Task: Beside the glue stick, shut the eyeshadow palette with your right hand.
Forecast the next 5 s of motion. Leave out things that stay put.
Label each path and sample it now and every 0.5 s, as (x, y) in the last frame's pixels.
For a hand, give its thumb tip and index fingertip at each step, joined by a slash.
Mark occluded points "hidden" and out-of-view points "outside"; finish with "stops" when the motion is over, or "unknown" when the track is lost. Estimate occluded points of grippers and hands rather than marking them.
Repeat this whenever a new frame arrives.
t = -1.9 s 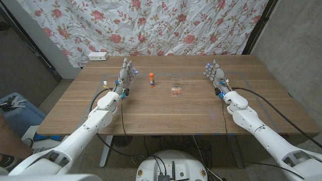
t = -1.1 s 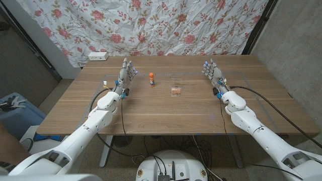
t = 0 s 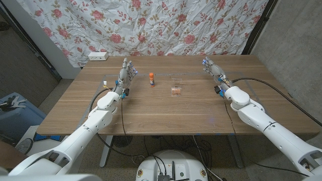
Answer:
right robot hand: (206, 57)/(204, 61) (202, 56)/(200, 60) (197, 56)/(197, 59) (192, 56)/(193, 60) (188, 58)/(190, 62) (184, 60)/(187, 64) (181, 62)/(184, 67) (178, 64)/(182, 69) (176, 66)/(180, 71) (174, 67)/(179, 74) (172, 69)/(177, 76)

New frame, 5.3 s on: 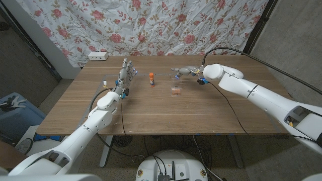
right robot hand: (171, 69)/(176, 77) (170, 69)/(176, 78) (171, 69)/(177, 79) (171, 70)/(178, 79) (170, 70)/(178, 79) (170, 71)/(178, 80) (170, 71)/(178, 80) (170, 71)/(178, 80) (170, 73)/(177, 81) (170, 74)/(177, 82) (169, 76)/(176, 82)

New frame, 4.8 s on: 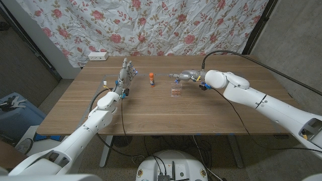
right robot hand: (170, 75)/(176, 82) (169, 77)/(176, 83) (169, 80)/(176, 85) (169, 82)/(175, 86) (169, 85)/(175, 88) (170, 87)/(174, 90) (170, 91)/(173, 91) (170, 94)/(173, 92) (170, 96)/(173, 92) stops

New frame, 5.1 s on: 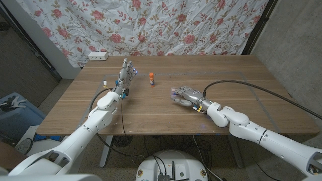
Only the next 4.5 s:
right robot hand: (171, 98)/(174, 93) (172, 98)/(174, 93) (172, 99)/(174, 93) (172, 100)/(174, 93) (173, 101)/(174, 94) (171, 100)/(172, 93) (168, 96)/(170, 90) (169, 88)/(171, 82) (172, 79)/(174, 76) (176, 74)/(178, 71)

